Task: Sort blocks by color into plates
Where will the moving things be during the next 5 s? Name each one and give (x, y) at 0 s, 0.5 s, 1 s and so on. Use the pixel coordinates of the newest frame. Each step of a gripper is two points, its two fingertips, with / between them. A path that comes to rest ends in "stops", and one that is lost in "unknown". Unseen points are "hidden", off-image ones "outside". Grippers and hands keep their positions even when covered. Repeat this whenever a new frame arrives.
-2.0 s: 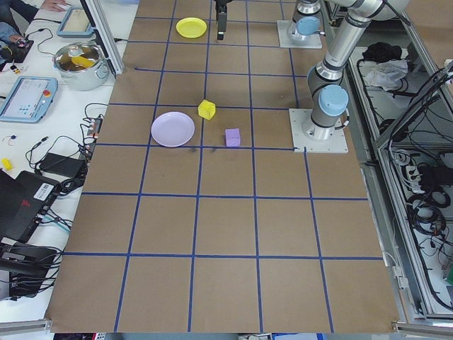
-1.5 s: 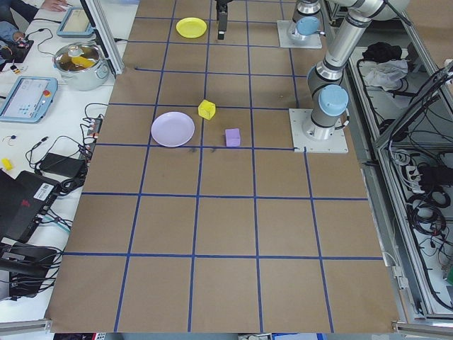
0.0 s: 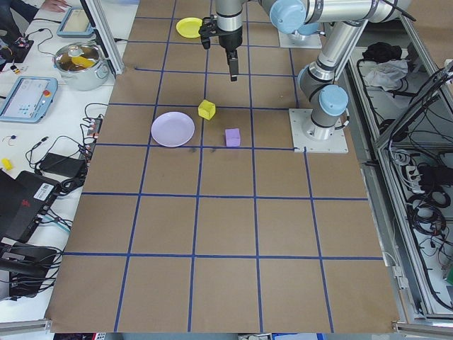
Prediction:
purple block: (232, 137) (232, 137) (232, 137) (232, 137) (232, 137) (232, 137) (232, 137) (232, 137) (220, 133) (201, 127) (185, 128)
right gripper: (234, 81)/(234, 76) (238, 92)/(238, 87) (231, 112)/(231, 107) (224, 132)/(224, 126) (225, 138)/(225, 131) (228, 141)/(230, 132) (231, 143)/(232, 133) (231, 143)/(233, 134) (218, 139)/(221, 129) (198, 133)/(202, 123) (182, 134)/(186, 124)

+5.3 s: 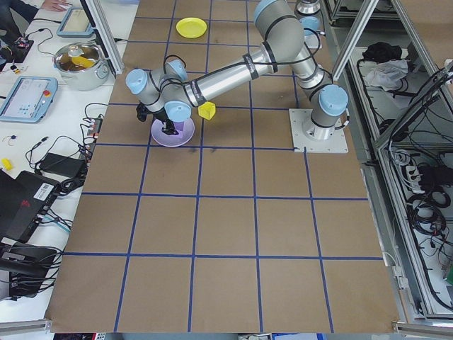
yellow block: (207, 109) (207, 109) (207, 109) (207, 109) (207, 109) (207, 109) (207, 109) (207, 109) (207, 105) (209, 99) (210, 92)
right gripper: (173, 135)/(177, 125) (171, 134)/(176, 124) (170, 133)/(176, 124) (170, 126)/(177, 116) (173, 104)/(182, 91) (182, 99)/(192, 85) (195, 107)/(206, 94) (199, 112)/(210, 101) (201, 110)/(210, 100) (204, 103)/(211, 94) (207, 96)/(211, 87)

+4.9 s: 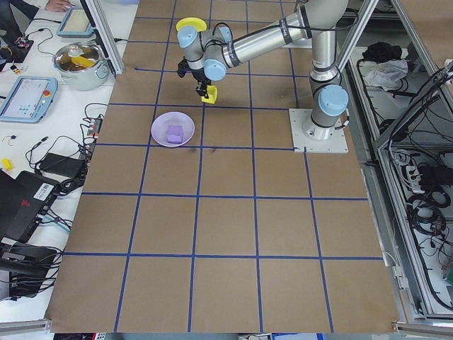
yellow block: (210, 94) (212, 83) (215, 71) (217, 60) stops
right gripper: (206, 98)/(211, 89) (210, 86)/(213, 78) (213, 74)/(215, 67) (217, 63)/(217, 56) (216, 60)/(216, 53) (216, 57)/(216, 49) (217, 51)/(217, 45) (218, 45)/(219, 40) (218, 43)/(219, 39) (219, 41)/(219, 37) (219, 39)/(220, 34)
left gripper: outside outside outside outside outside outside outside outside (213, 33)/(212, 28) (215, 40)/(214, 35) (217, 51)/(216, 44)

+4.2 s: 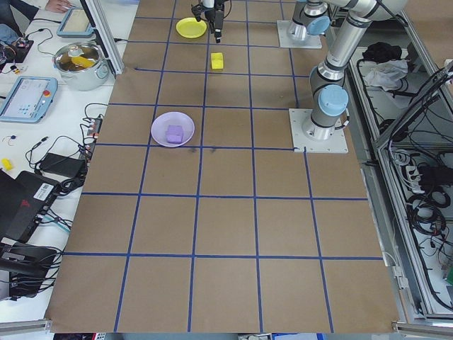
yellow block: (217, 61) (217, 61) (217, 61) (216, 60) (213, 55) (209, 51) (202, 37) (193, 19) (191, 22) (190, 25) (189, 26)
right gripper: (218, 42)/(219, 38) (219, 40)/(219, 36) (220, 38)/(220, 34) (220, 36)/(221, 32) (220, 34)/(221, 30) (221, 33)/(221, 29) stops
left gripper: (213, 33)/(212, 28) (216, 44)/(215, 38) (218, 54)/(217, 48) (219, 60)/(218, 53) (215, 57)/(214, 50) (211, 53)/(210, 46) (203, 38)/(203, 33) (193, 20)/(194, 15) (191, 20)/(192, 15) stops

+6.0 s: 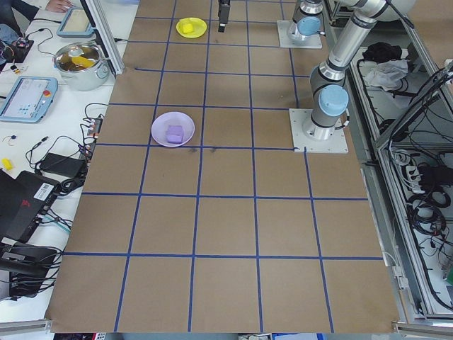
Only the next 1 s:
right gripper: (221, 32)/(222, 28) (215, 36)/(216, 32) (210, 41)/(211, 37)

